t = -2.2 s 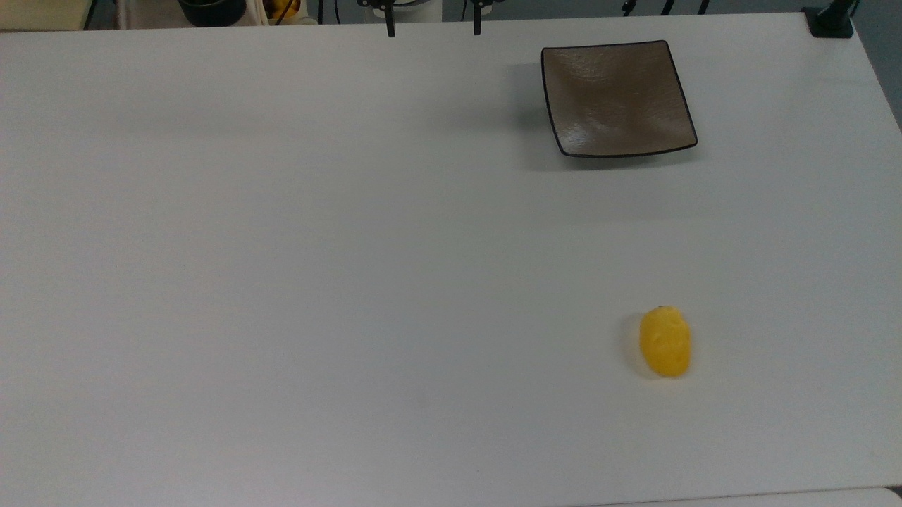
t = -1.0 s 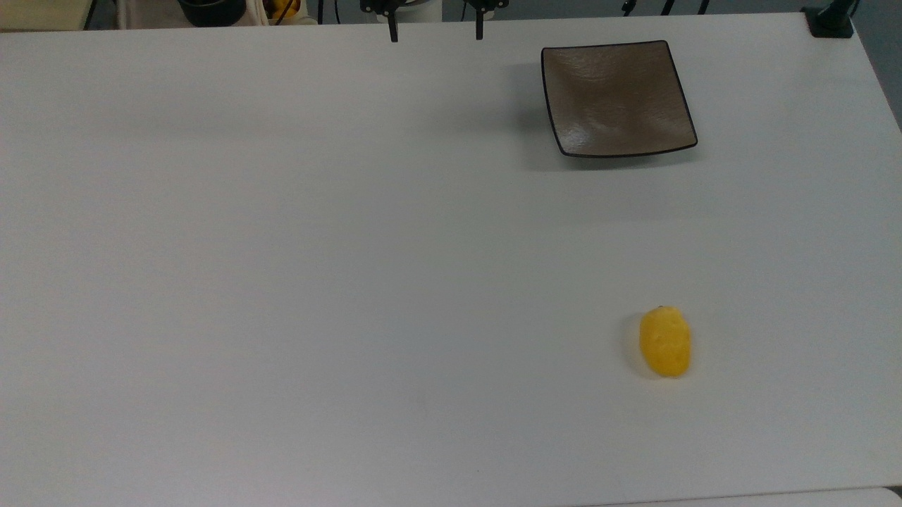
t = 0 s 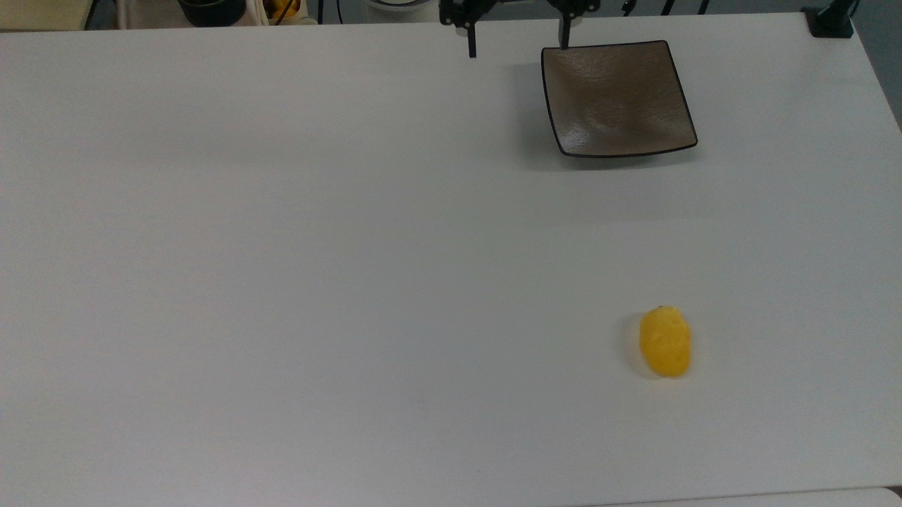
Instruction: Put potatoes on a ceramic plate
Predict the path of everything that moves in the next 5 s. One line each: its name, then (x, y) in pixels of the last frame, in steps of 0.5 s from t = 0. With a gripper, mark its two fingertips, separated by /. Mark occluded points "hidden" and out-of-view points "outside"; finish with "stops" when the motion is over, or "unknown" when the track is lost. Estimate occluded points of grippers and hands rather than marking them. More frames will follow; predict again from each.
yellow potato: (665, 341) (665, 341) (665, 341) (665, 341) (665, 341) (665, 341) (665, 341) (666, 342) (667, 341) (680, 323) (692, 269)
gripper: (479, 53)/(561, 47) (552, 144)/(632, 141) (608, 220)/(685, 219) (623, 286)/(697, 285) (636, 317)/(706, 314) (630, 340)/(697, 337) (633, 344)/(698, 340) (633, 346)/(694, 341) (643, 349)/(686, 346) (654, 344)/(699, 341) (668, 286)/(718, 284)

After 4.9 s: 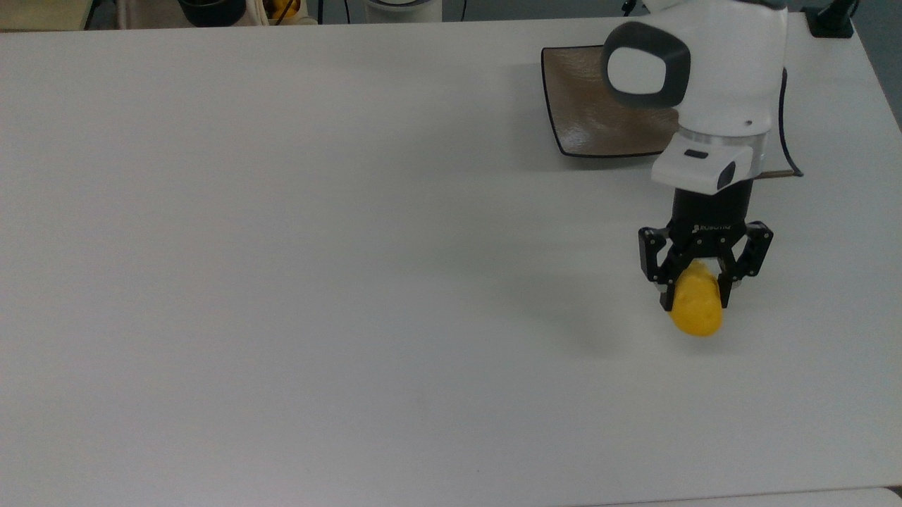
yellow potato: (696, 299) (681, 197) (627, 63) (610, 42) (614, 59) (616, 86) (616, 90) (618, 95) stops
gripper: (668, 310)/(716, 307) (653, 207)/(706, 207) (599, 67)/(654, 71) (584, 44)/(632, 45) (593, 69)/(634, 66) (599, 91)/(637, 86) (595, 97)/(636, 92) (596, 82)/(656, 76) (532, 6)/(606, 15) outside outside

